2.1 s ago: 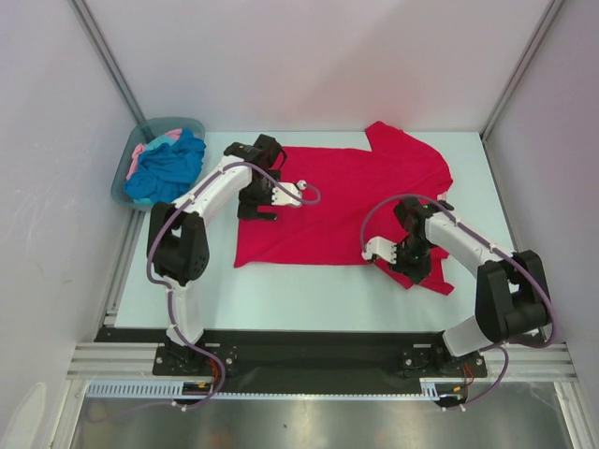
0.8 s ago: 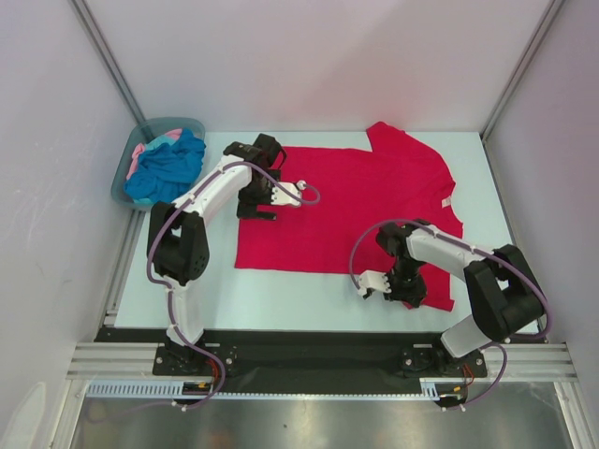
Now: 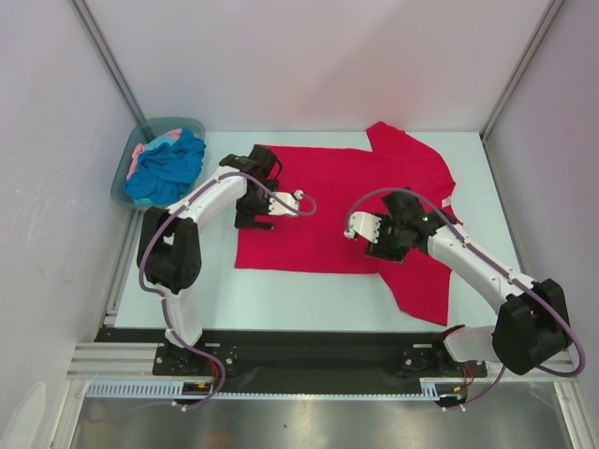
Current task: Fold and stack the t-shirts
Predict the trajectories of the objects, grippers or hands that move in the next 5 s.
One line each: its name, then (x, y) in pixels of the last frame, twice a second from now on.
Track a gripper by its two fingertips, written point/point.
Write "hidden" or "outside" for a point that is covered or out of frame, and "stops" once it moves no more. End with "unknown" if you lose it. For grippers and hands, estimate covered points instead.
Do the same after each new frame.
robot's left gripper: (249, 200)/(245, 228) (246, 211)/(242, 239) (247, 207)/(242, 236) (249, 201)/(245, 231) (252, 199)/(248, 228) (252, 196)/(248, 226) (252, 195)/(247, 225) (253, 207)/(248, 236) (245, 221)/(241, 251) (250, 240)/(243, 269) (251, 256)/(244, 282)
robot's right gripper: (386, 256)/(390, 236) (412, 267)/(414, 249) (421, 304)/(419, 284) (434, 324)/(431, 305) (438, 327)/(436, 311) (437, 315)/(436, 307) (433, 304)/(433, 304) (424, 267)/(424, 267) (419, 257)/(419, 257) (416, 243)/(416, 243) (416, 241)/(416, 241)

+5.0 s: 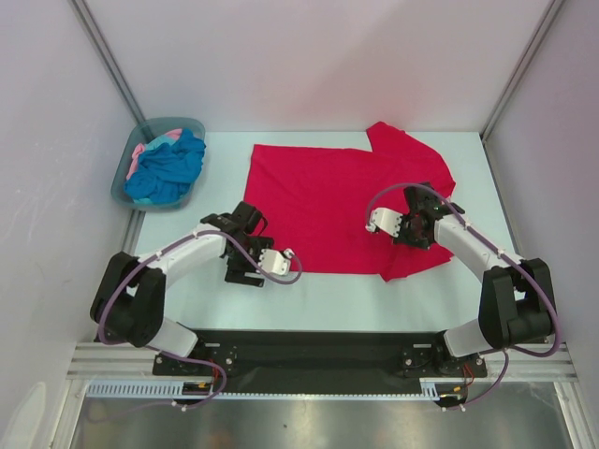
red t-shirt: (353, 206) (353, 206) (353, 205) (354, 204) (355, 203) (356, 199) (357, 196) (356, 195) (356, 193) stops
robot's left gripper: (251, 256)/(244, 282) (246, 249)/(243, 273) (240, 258)/(238, 269) (239, 268)/(239, 268) (241, 241)/(241, 241) (241, 221)/(241, 221) (240, 225)/(240, 225) (239, 224)/(239, 224) (239, 218)/(239, 218) (241, 213)/(241, 213) (242, 211)/(242, 211)
robot's right gripper: (416, 241)/(416, 241) (416, 241)/(416, 241) (416, 239)/(416, 239) (416, 237)/(416, 237) (416, 236)/(416, 236) (426, 229)/(426, 229) (447, 230)/(447, 230) (453, 222)/(453, 222) (452, 218)/(452, 218) (451, 206)/(451, 206) (450, 198)/(450, 198)

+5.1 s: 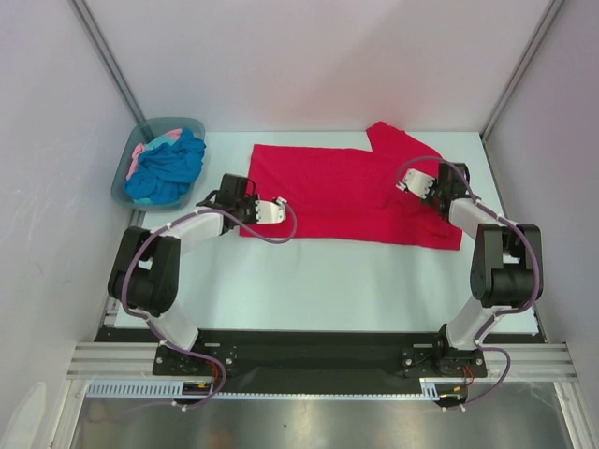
robot's left gripper: (243, 210)/(243, 210) (244, 205)/(244, 205) (245, 200)/(245, 200) stops
robot's right gripper: (450, 197)/(450, 197) (449, 199)/(449, 199) (449, 193)/(449, 193) (448, 191)/(448, 191) (444, 191)/(444, 191) (438, 190)/(438, 190) (434, 187)/(434, 187) (430, 181)/(430, 181) (423, 174)/(423, 174) (419, 182)/(429, 160) (418, 174)/(429, 157)

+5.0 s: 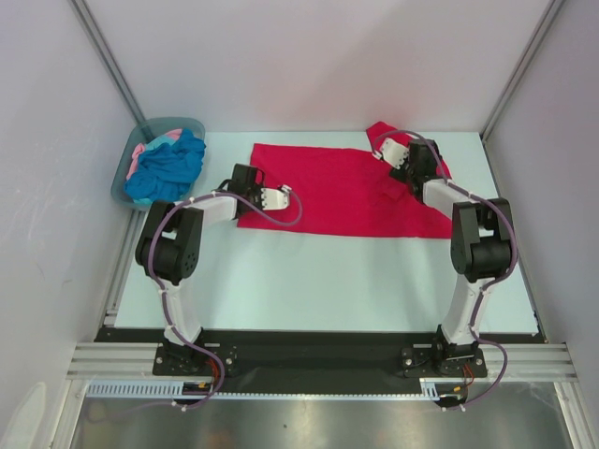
robot's left gripper: (245, 196)/(245, 198) (246, 194)/(246, 196) (245, 197)/(246, 199) (245, 199)/(245, 201) (245, 199)/(245, 201) (245, 199)/(245, 201) (229, 130)/(247, 154) (243, 185)/(243, 185) (250, 191)/(250, 191) (250, 211)/(250, 211) (249, 209)/(249, 209)
robot's right gripper: (417, 174)/(429, 156) (407, 197)/(407, 197) (396, 204)/(396, 204) (389, 197)/(389, 197) (385, 192)/(385, 192) (381, 180)/(381, 180) (400, 148)/(421, 133) (432, 197)/(432, 197) (441, 197)/(441, 197) (443, 232)/(449, 226) (444, 247)/(449, 235)

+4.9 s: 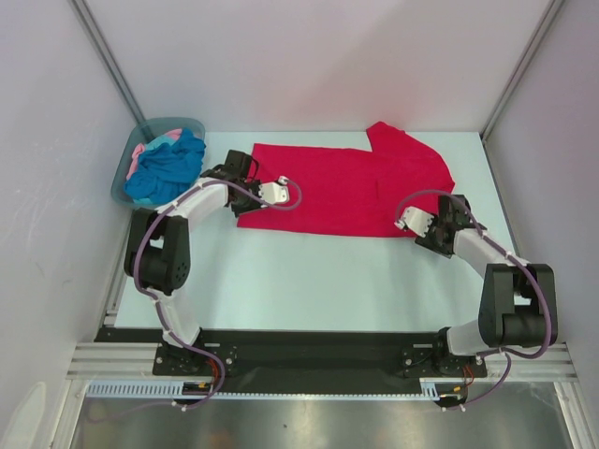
red t-shirt: (354, 186) (354, 186) (354, 186) (354, 186) (360, 192) (366, 199) (367, 201) (367, 201) (367, 201) (366, 202) (363, 204)
robot's left gripper: (249, 209)/(249, 209) (248, 207)/(248, 207) (247, 200)/(247, 200) (247, 196)/(247, 196) (246, 190)/(246, 190) (246, 188)/(246, 188) (249, 191)/(247, 212) (251, 210)/(246, 229) (254, 218)/(249, 234) (254, 221)/(252, 229) (251, 228)/(251, 228)
robot's right gripper: (444, 246)/(450, 234) (444, 240)/(449, 228) (452, 243)/(455, 233) (454, 239)/(454, 239) (460, 249)/(460, 249) (462, 269)/(462, 269) (462, 288)/(463, 264) (468, 251)/(473, 229) (466, 211)/(475, 190) (463, 205)/(472, 184) (462, 202)/(471, 181)

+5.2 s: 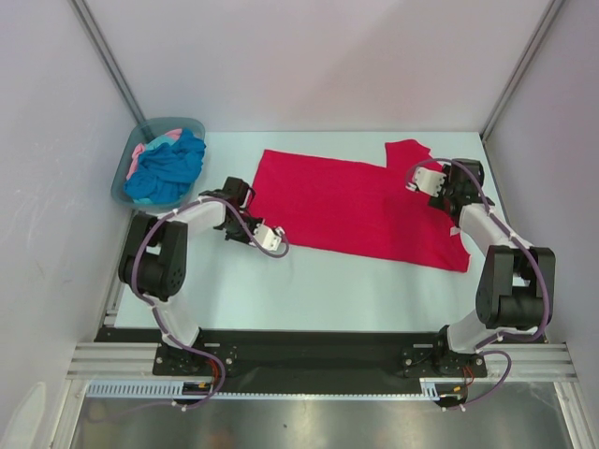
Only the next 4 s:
red t-shirt: (361, 205) (344, 216) (333, 223) stops
robot's left gripper: (247, 238)/(247, 238) (229, 264)/(229, 264) (221, 281)/(212, 295) (223, 203)/(220, 230) (221, 178)/(227, 206) (221, 158)/(231, 185) (224, 139)/(244, 160) stops
robot's right gripper: (462, 200)/(471, 180) (458, 194)/(467, 174) (447, 205)/(455, 185) (442, 204)/(452, 184) (434, 194)/(443, 184) (428, 178)/(446, 167) (400, 159)/(415, 157) (386, 159)/(400, 159) (383, 154)/(396, 155)

